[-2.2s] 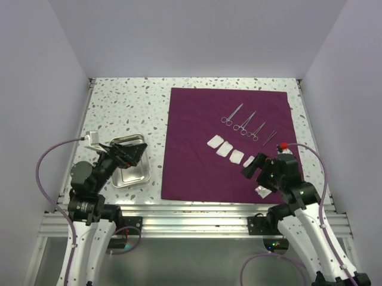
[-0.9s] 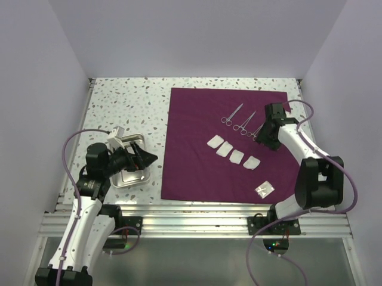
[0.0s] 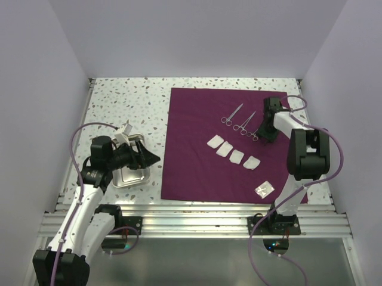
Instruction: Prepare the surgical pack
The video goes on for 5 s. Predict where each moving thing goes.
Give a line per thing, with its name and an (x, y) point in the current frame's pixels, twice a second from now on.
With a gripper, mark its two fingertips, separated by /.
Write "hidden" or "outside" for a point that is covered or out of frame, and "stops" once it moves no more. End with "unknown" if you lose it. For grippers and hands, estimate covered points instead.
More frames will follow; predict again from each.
steel tweezers: (270, 138) (270, 138) (257, 134) (209, 148) (186, 158) (181, 151) (156, 146) (143, 154) (141, 166) stops
robot's left gripper: (150, 158)/(159, 158) (150, 156)/(159, 156) (156, 153)/(164, 152) (173, 148)/(177, 149) (180, 150)/(181, 151) (185, 150)/(185, 150) (158, 139)/(158, 139) (137, 160)/(137, 160) (136, 164)/(136, 164) (138, 163)/(141, 162) (135, 158)/(145, 156)
robot's right gripper: (262, 138)/(268, 141) (266, 140)/(269, 142) (260, 136)/(260, 136) (202, 158)/(202, 158) (187, 163)/(187, 163) (182, 163)/(183, 163) (206, 137)/(220, 139) (225, 140)/(239, 143) (233, 136)/(248, 140) (245, 132)/(255, 135) (246, 121)/(254, 124)

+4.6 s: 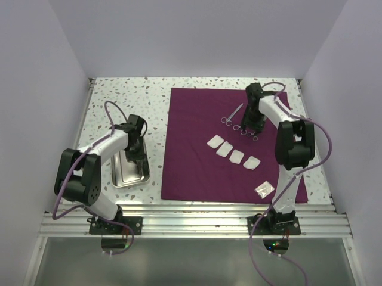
short ring-handled forceps: (256, 132) (256, 132) (256, 132) (256, 132) (256, 132) (256, 132) (256, 132) (256, 132) (256, 132) (254, 130) (228, 131)
robot's left gripper: (137, 163)/(142, 162) (135, 156)/(146, 154) (135, 152)/(147, 150) (134, 148)/(148, 146) (139, 143)/(154, 139) (143, 143)/(158, 139) (144, 143)/(159, 140) (146, 144)/(160, 140) (145, 143)/(162, 140) (165, 136)/(181, 135) (182, 135)/(195, 130)
robot's right gripper: (245, 131)/(255, 134) (245, 119)/(253, 122) (246, 119)/(250, 121) (247, 120)/(247, 121) (247, 121)/(247, 121) (238, 123)/(242, 124) (258, 136)/(261, 138) (256, 138)/(260, 140) (257, 141)/(257, 141) (254, 138)/(254, 138) (243, 134)/(243, 134)

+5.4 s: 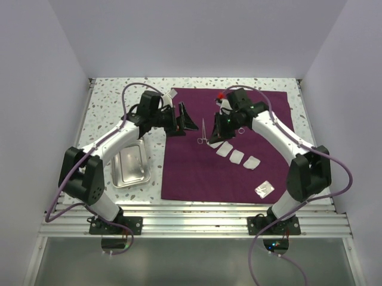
short ring-handled forceps: (203, 133) (190, 139) (172, 146) (136, 156) (127, 163) (123, 167) stops
long ring-handled forceps: (242, 122) hidden (242, 122) (242, 122) (242, 122) (242, 122) (242, 122) (242, 123) (242, 120) (230, 120) (202, 127)
robot's left gripper: (186, 133)/(198, 128) (189, 137)/(197, 132) (174, 141)/(174, 141) (131, 151)/(131, 151) (123, 157)/(132, 156) (129, 146)/(140, 144) (134, 146)/(143, 144) (139, 142)/(148, 139) (142, 141)/(156, 138) (167, 131)/(180, 126) (177, 128)/(187, 122)
robot's right gripper: (211, 142)/(211, 142) (197, 147)/(197, 147) (195, 141)/(206, 141) (220, 129)/(232, 130) (240, 124)/(249, 126) (242, 128)/(246, 129) (244, 132)/(245, 132) (245, 132)/(245, 132) (246, 130)/(246, 130) (237, 127)/(237, 127) (198, 143)/(198, 143)

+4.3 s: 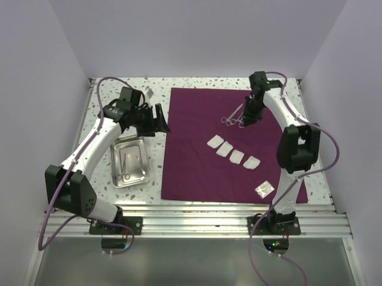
long ring-handled forceps: (242, 117) (214, 124) (186, 131) (154, 139) (138, 158) (131, 167) stops
steel surgical scissors: (232, 116) (232, 116) (232, 116) (232, 116) (232, 116) (232, 116) (232, 116) (232, 115) (231, 115) (228, 117) (225, 120)
robot's left gripper: (156, 134)/(170, 131) (176, 127)/(186, 121) (184, 133)/(189, 129) (155, 133)/(155, 133) (128, 156)/(129, 156) (124, 158)/(133, 158) (133, 143)/(143, 141) (137, 139)/(147, 137) (147, 133)/(157, 131) (167, 135)/(178, 131) (196, 135)/(205, 130)
robot's right gripper: (245, 125)/(245, 125) (203, 141)/(203, 141) (189, 143)/(189, 143) (200, 120)/(210, 120) (217, 118)/(226, 119) (225, 117)/(232, 118) (231, 122)/(236, 123) (232, 123)/(232, 123) (231, 124)/(231, 124) (227, 125)/(227, 125) (223, 131)/(223, 131)

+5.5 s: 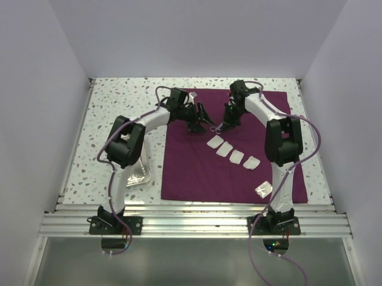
steel surgical scissors: (222, 123) (222, 123) (216, 121) (199, 116) (170, 134) (137, 161) stops
robot's left gripper: (207, 131)/(214, 125) (214, 131)/(221, 125) (219, 127)/(219, 127) (203, 127)/(203, 127) (147, 141)/(147, 141) (133, 164)/(133, 164) (133, 167)/(135, 166) (133, 161)/(143, 158) (161, 154)/(169, 153) (162, 152)/(170, 151) (163, 152)/(171, 151)
robot's right gripper: (222, 131)/(222, 131) (221, 131)/(221, 131) (221, 130)/(221, 130) (227, 117)/(237, 119) (226, 126)/(236, 128) (228, 134)/(238, 136) (232, 145)/(243, 147) (238, 151)/(249, 153) (251, 163)/(259, 166) (247, 165)/(256, 170) (249, 164)/(256, 168)

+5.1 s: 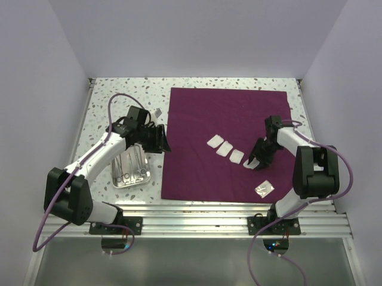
white gauze pad: (251, 163) (251, 163) (252, 163) (251, 163) (251, 163) (251, 163) (251, 163) (250, 163) (246, 156) (235, 153) (235, 154)
robot's right gripper: (249, 164)/(256, 168) (250, 167)/(255, 171) (253, 167)/(255, 168) (252, 160)/(258, 163) (254, 159)/(261, 162) (253, 157)/(260, 161) (252, 157)/(259, 160) (254, 158)/(255, 159) (252, 152)/(252, 152) (238, 148)/(238, 148) (238, 149)/(238, 149)

